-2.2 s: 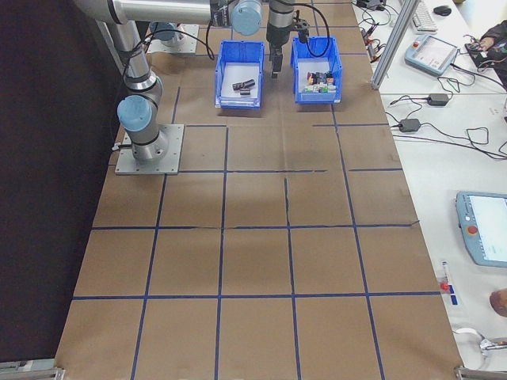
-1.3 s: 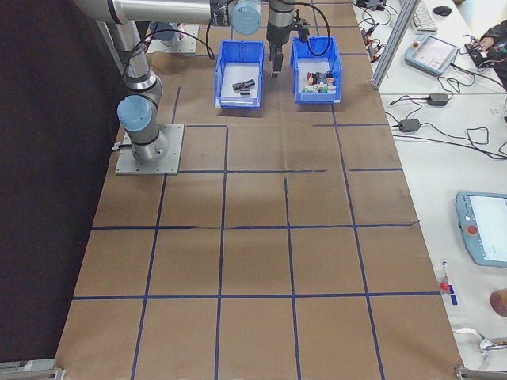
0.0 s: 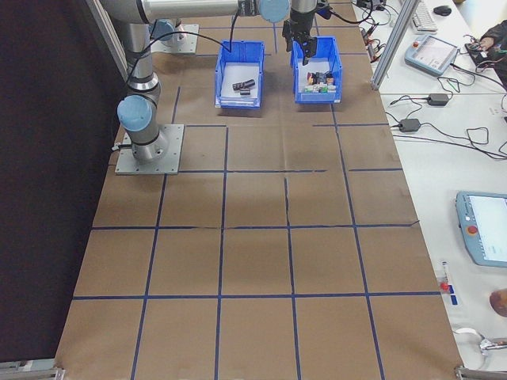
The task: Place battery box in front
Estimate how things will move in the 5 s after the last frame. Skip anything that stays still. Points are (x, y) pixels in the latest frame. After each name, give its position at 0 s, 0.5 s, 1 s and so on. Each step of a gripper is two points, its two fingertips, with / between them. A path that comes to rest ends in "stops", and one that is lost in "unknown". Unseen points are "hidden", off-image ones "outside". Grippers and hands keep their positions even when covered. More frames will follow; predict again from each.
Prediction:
blue bin with black batteries: (239, 74) (239, 74) (239, 74) (239, 74) (239, 74) (239, 74) (239, 71) (240, 63) (253, 39) (279, 35) (306, 34)
blue bin with colorful buttons: (316, 70) (316, 70) (316, 70) (316, 70) (317, 70) (317, 70) (322, 71) (333, 74) (336, 97) (323, 111) (308, 125)
right gripper: (306, 63)/(289, 51) (310, 48)/(288, 42) (310, 39)/(286, 39) (305, 45)/(282, 45) (302, 51)/(287, 51) (301, 56)/(293, 56) (303, 59)/(300, 59) (313, 62)/(310, 62) (314, 83)/(311, 83) (300, 97)/(297, 97) (284, 110)/(281, 110)
left gripper: outside outside (207, 24)/(227, 29) (204, 41)/(226, 42) (209, 49)/(224, 49) (214, 56)/(223, 56) (218, 57)/(222, 57) (219, 47)/(223, 47) (234, 22)/(237, 22) (258, 18)/(261, 18) (284, 17)/(287, 17)

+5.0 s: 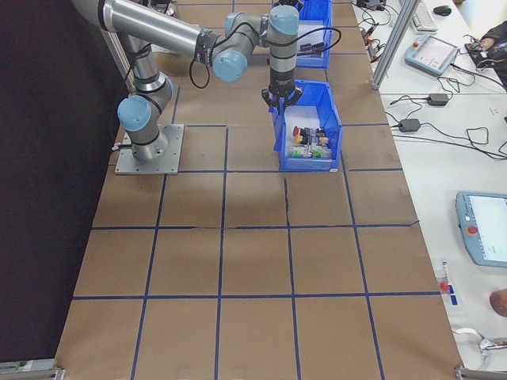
blue bin with black batteries: (308, 34) (325, 54) (329, 64) (326, 69) (323, 73) stops
blue bin with colorful buttons: (307, 126) (293, 127) (278, 122) (262, 113) (248, 104) (245, 93) (243, 87) stops
right gripper: (283, 111)/(280, 111) (269, 111)/(266, 111) (255, 107)/(252, 107) (240, 98)/(237, 98) (226, 89)/(222, 89) (224, 79)/(221, 79) (224, 73)/(219, 74) (226, 75)/(217, 75) (230, 75)/(218, 75) (244, 71)/(230, 67) (258, 67)/(242, 59)
left gripper: (286, 17)/(289, 17) (302, 40)/(306, 40) outside outside outside outside outside outside outside outside outside

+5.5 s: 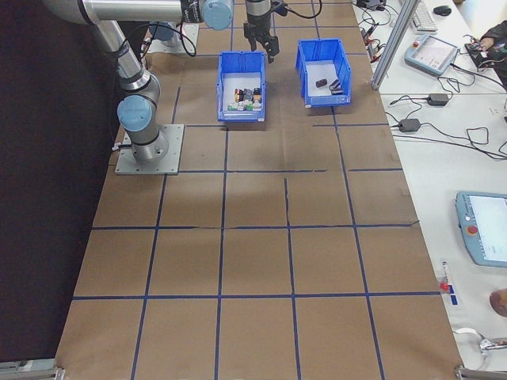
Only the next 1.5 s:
right gripper: (271, 63)/(253, 51) (273, 67)/(265, 56) (274, 72)/(276, 60) (273, 72)/(275, 60)

